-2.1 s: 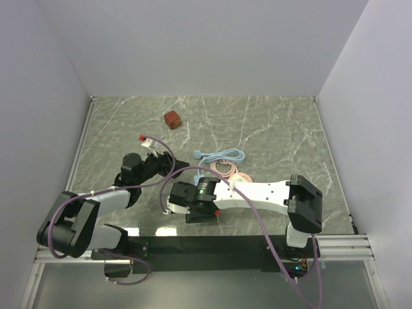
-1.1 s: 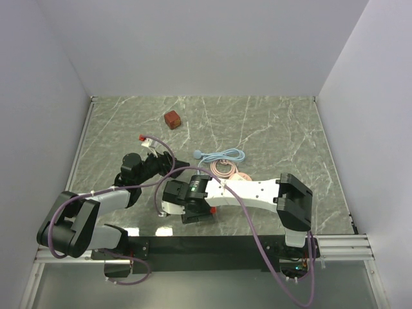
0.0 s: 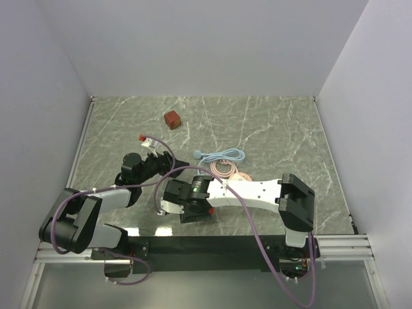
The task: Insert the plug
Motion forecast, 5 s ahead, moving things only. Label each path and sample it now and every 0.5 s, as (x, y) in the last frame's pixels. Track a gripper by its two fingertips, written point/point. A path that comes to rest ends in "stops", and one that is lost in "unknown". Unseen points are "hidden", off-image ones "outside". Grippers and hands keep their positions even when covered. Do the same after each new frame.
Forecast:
red cube plug adapter: (207, 206) (202, 203) (202, 201) hidden hidden hidden hidden (232, 199) (226, 177) (222, 169) (221, 184)
light blue power strip: (203, 194) (211, 189) (214, 188) (223, 194) (232, 203) (241, 209) (251, 214) (252, 209) (242, 191) (235, 185) (234, 196)
round pink socket with cord: (240, 183) (241, 184) (241, 184) (249, 188) (260, 198) (271, 204) (281, 209) (284, 210) (278, 206) (276, 205) (286, 212)
white cube adapter: (237, 182) (236, 183) (237, 183) (245, 187) (256, 198) hidden hidden hidden hidden hidden hidden
robot's right gripper: (206, 215)/(204, 198) (185, 205)/(186, 189) (187, 204)/(190, 189) (195, 202)/(204, 188) (203, 200)/(216, 189) (212, 202)/(228, 199) (224, 208)/(240, 204) (230, 196)/(247, 194) (218, 172)/(235, 168) (215, 168)/(231, 165) (211, 180)/(226, 178)

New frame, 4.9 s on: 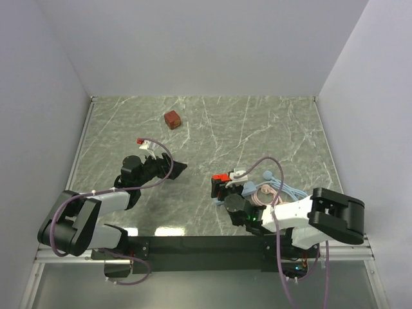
red cube plug adapter: (221, 183) (221, 190) (220, 196) (215, 201) (234, 199) (227, 187) (220, 169) (219, 147) (222, 129) (219, 152) (218, 166)
light blue power strip: (235, 194) (233, 200) (231, 206) (229, 210) (251, 208) (243, 200) hidden (237, 164) (248, 142) (238, 162) (232, 174)
round pink socket with cord: (285, 212) (288, 211) (287, 212) (286, 214) hidden (316, 218) stops
robot's left gripper: (173, 162)/(186, 165) (173, 162)/(186, 165) (173, 161)/(186, 164) (173, 161)/(186, 164) (173, 161)/(186, 164) (173, 161)/(186, 164) (173, 161)/(186, 164) (173, 161)/(186, 165) (173, 162)/(186, 165) (173, 164)/(187, 166) (187, 169)/(200, 178)
robot's right gripper: (212, 178)/(227, 176) (212, 184)/(227, 183) (211, 190)/(226, 190) (210, 197)/(225, 198) (226, 197)/(243, 195) (217, 183)/(234, 182) (211, 165)/(227, 165) (211, 144)/(224, 141) (210, 126)/(225, 118) (203, 147)/(218, 140) (209, 163)/(224, 159)

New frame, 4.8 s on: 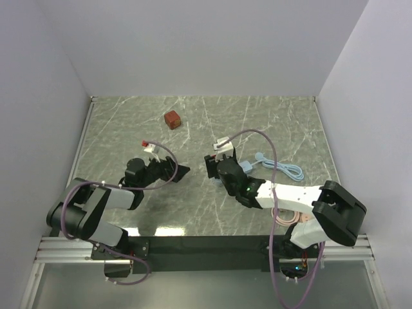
red cube plug adapter: (218, 164) (218, 168) (218, 171) (218, 171) (219, 170) (225, 164) (223, 170) (218, 175) (216, 178) stops
light blue power strip: (232, 173) (231, 176) (230, 180) (230, 180) (231, 179) (232, 176) (228, 180) stops
robot's left gripper: (177, 164)/(190, 169) (193, 171)/(207, 184) (201, 173)/(215, 187) (206, 174)/(220, 189) (213, 181)/(218, 187) (213, 181)/(219, 188) (207, 180)/(217, 194) (198, 181)/(209, 195) (188, 172)/(203, 182) (181, 169)/(196, 177) (180, 169)/(195, 176)
robot's right gripper: (208, 161)/(223, 156) (211, 163)/(225, 161) (212, 166)/(225, 165) (210, 166)/(224, 164) (212, 166)/(225, 165) (219, 159)/(233, 157) (215, 166)/(229, 163) (206, 176)/(220, 171) stops

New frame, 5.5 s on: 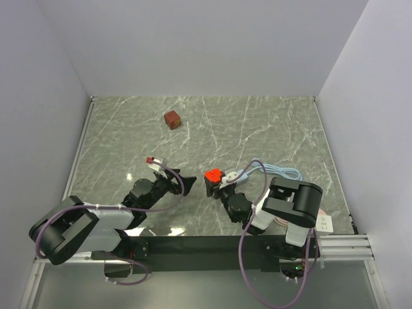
red cube plug adapter: (214, 178) (215, 180) (218, 183) (218, 183) (216, 182) (214, 182) (212, 183) (209, 186) (206, 194) (206, 197) (207, 198)
light blue power strip: (227, 182) (228, 183) (230, 185) (230, 185) (229, 185) (228, 185) (227, 186) (225, 189) (222, 193) stops
robot's left gripper: (180, 170)/(196, 177) (180, 170)/(196, 177) (179, 169)/(195, 176) (180, 170)/(196, 177) (179, 169)/(195, 176) (179, 168)/(194, 175) (177, 169)/(192, 176) (177, 169)/(192, 176) (174, 167)/(189, 173) (171, 167)/(187, 171) (159, 146)/(177, 145)
robot's right gripper: (205, 177)/(219, 172) (206, 179)/(221, 174) (209, 184)/(224, 181) (209, 183)/(224, 180) (207, 181)/(222, 179) (205, 180)/(220, 178) (204, 183)/(219, 181) (203, 184)/(218, 183) (196, 199)/(212, 190) (198, 188)/(217, 178) (216, 165)/(236, 158)

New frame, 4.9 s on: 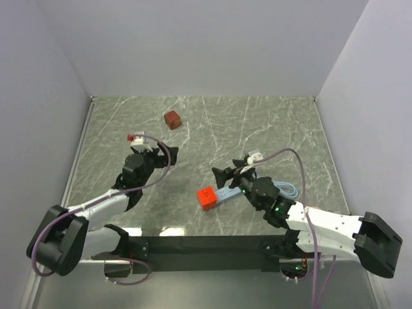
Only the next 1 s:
robot's left gripper: (159, 149)/(177, 147) (158, 139)/(177, 137) (151, 138)/(171, 136)
robot's right gripper: (213, 167)/(232, 160) (239, 150)/(258, 147) (257, 141)/(278, 142)

